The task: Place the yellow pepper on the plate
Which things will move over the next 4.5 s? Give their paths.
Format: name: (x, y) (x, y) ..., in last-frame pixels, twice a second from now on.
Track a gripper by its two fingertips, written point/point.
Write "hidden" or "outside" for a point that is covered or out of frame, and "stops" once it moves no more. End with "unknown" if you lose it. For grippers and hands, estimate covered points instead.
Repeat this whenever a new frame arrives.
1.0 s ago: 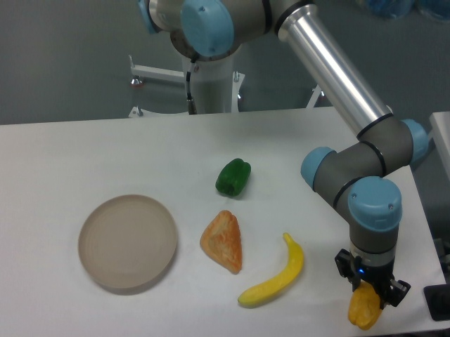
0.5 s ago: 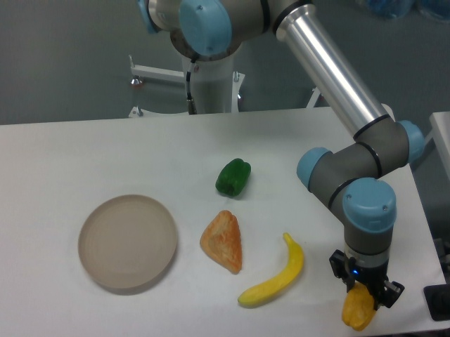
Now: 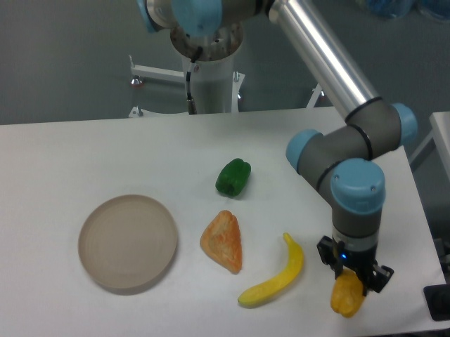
yellow pepper: (347, 293) (321, 244) (258, 228) (192, 226) (158, 230) (134, 235) (128, 236) stops
gripper: (371, 298)/(346, 283) (345, 245)/(319, 236) (278, 214)/(250, 209) (202, 218)/(176, 216) (164, 227)/(140, 224) (147, 229)/(124, 224) (140, 230)/(119, 225) (147, 230)/(110, 221) (205, 221)/(165, 214) (313, 218)/(273, 206)

